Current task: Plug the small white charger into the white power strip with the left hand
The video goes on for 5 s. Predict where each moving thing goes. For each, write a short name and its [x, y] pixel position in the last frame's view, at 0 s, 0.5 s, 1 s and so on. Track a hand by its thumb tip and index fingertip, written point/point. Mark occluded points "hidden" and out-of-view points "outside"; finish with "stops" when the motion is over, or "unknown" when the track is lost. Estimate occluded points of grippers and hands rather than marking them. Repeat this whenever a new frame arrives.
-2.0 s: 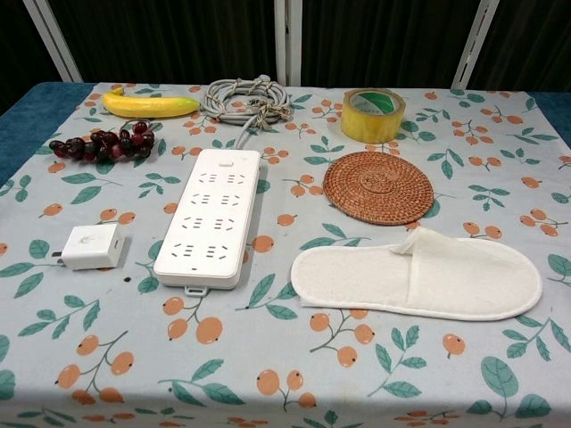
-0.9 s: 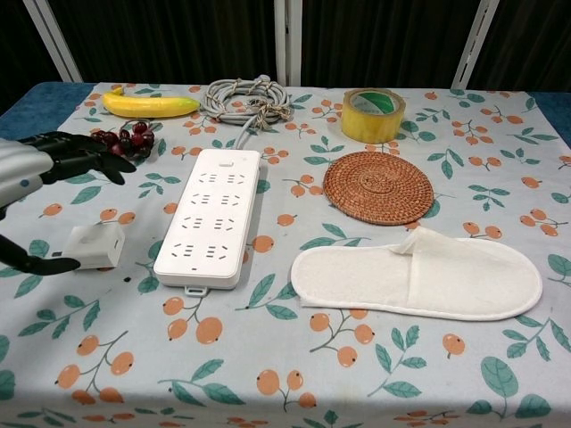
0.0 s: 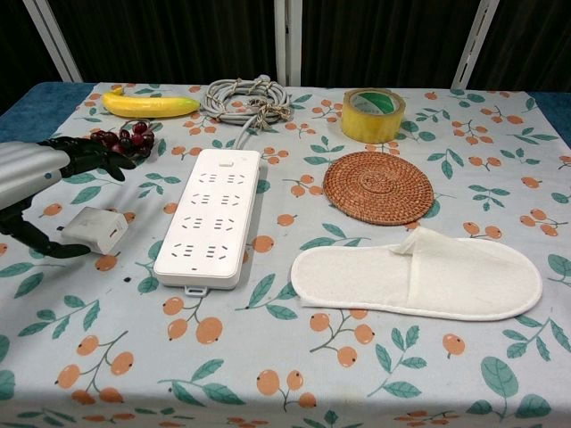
small white charger: [95, 230] [95, 230] [98, 227] [105, 218] [104, 218] [111, 209] [126, 186] [131, 177] [123, 187] [104, 191] [94, 188]
left robot hand: [89, 250]/[123, 179] [61, 279]/[95, 208] [75, 277]/[109, 207] [95, 260]/[120, 198] [103, 236]/[116, 200] [116, 226]/[123, 191] [135, 197]/[129, 166] [140, 182]/[137, 156] [132, 191]/[131, 167] [109, 195]/[111, 171] [89, 191]/[100, 168]

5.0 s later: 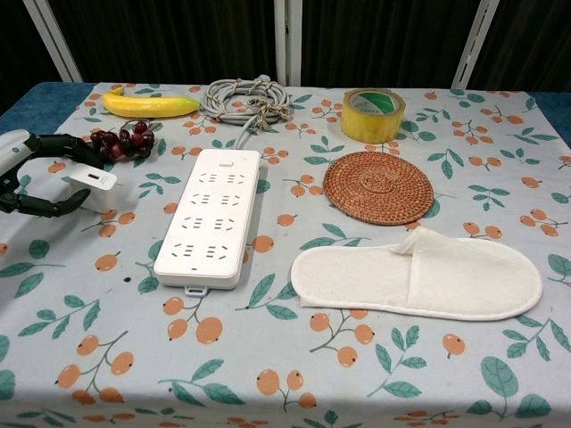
small white charger: [94, 188] [94, 188] [94, 188] [94, 188] [95, 185] [118, 164] [192, 126] [226, 143] [219, 151] [218, 154] [215, 156]
left robot hand: [89, 191]/[100, 168] [80, 192]/[95, 164] [80, 190]/[92, 156] [89, 194]/[97, 165] [94, 195]/[98, 168] [116, 172]/[115, 146] [192, 132]/[186, 104] [226, 148]/[219, 122] [219, 157]/[212, 131] [219, 160]/[212, 135] [216, 162]/[210, 137]

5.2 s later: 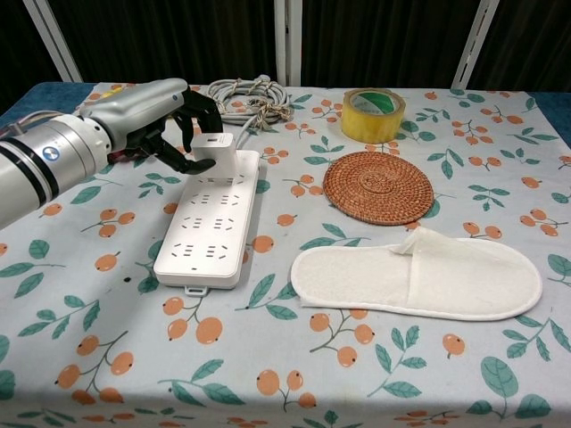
left robot hand: [215, 162]/[209, 137] [215, 167]/[209, 142] [213, 173]/[206, 146] [210, 179]/[201, 151] [208, 176]/[201, 157] [207, 148]/[207, 146] [221, 103]/[231, 95] [243, 91]/[259, 59] [253, 98]/[265, 73] [251, 100]/[262, 82] [247, 106]/[257, 88]

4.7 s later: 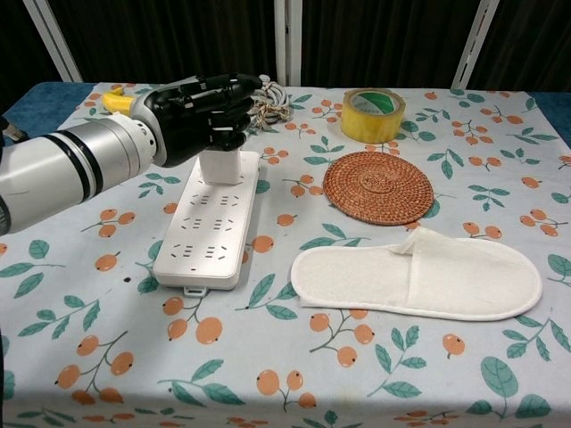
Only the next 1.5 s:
left robot hand: [250, 103]/[260, 84] [245, 109]/[255, 90] [241, 101]/[251, 79] [212, 58]/[223, 22]

